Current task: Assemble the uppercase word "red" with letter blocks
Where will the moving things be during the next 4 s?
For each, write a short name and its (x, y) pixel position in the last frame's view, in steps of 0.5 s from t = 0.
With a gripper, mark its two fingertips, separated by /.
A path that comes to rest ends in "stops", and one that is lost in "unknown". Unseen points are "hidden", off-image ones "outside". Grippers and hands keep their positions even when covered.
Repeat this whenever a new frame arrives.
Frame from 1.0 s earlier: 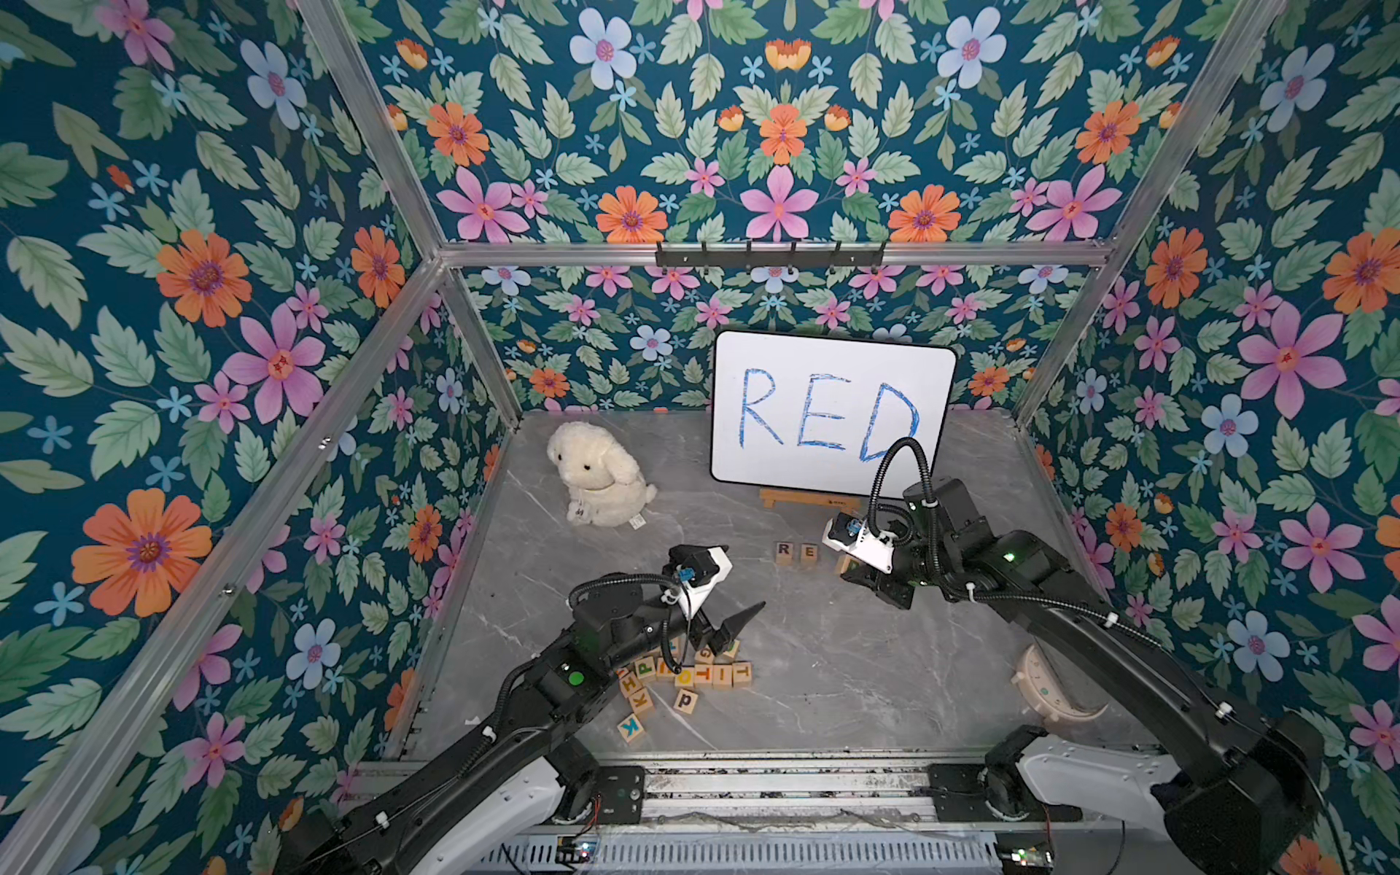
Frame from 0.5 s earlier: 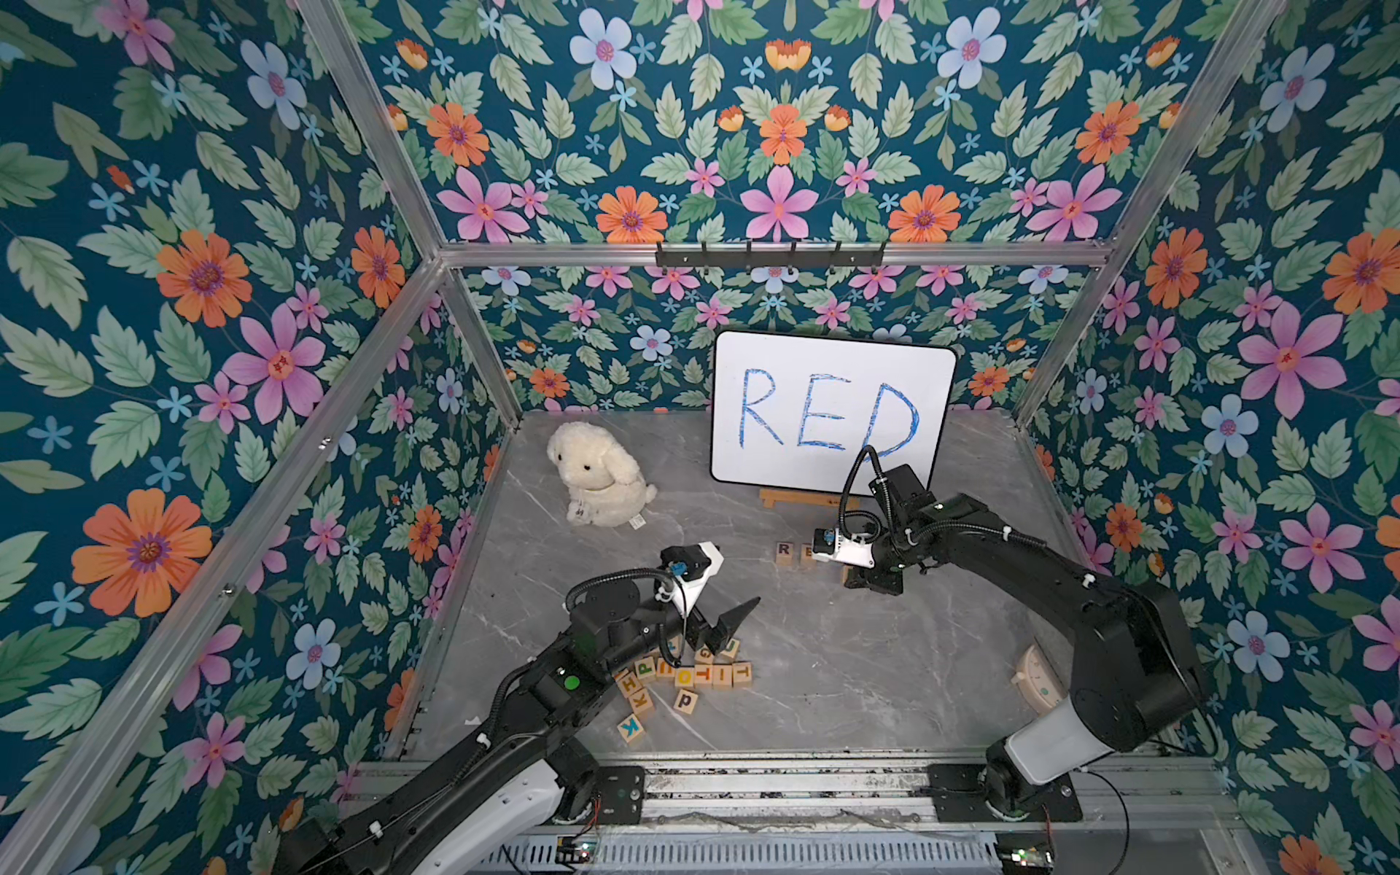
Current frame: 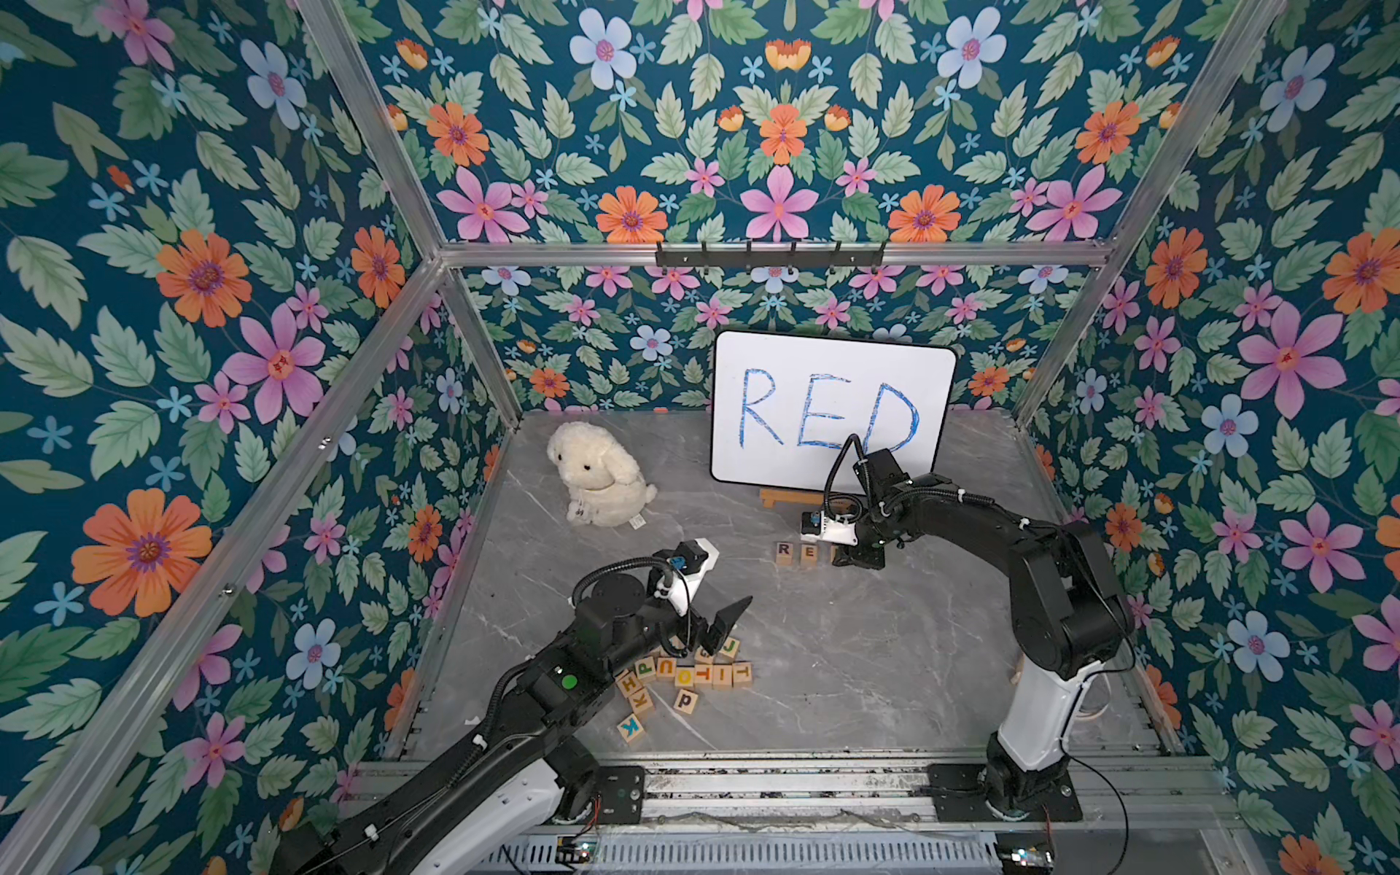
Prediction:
robot's left gripper: (708, 554)/(750, 597) (712, 552)/(754, 595) (707, 549)/(750, 593) (707, 549)/(750, 592) (747, 558)/(787, 592) (761, 542)/(808, 576) (600, 515)/(661, 520) (521, 546)/(577, 529) (535, 549)/(589, 535)
robot's right gripper: (837, 563)/(837, 549) (836, 566)/(836, 552) (832, 566)/(832, 549) (835, 561)/(836, 533) (855, 549)/(877, 515) (930, 525)/(988, 523) (944, 527)/(1006, 539) (953, 535)/(1014, 549) (932, 540)/(989, 546)

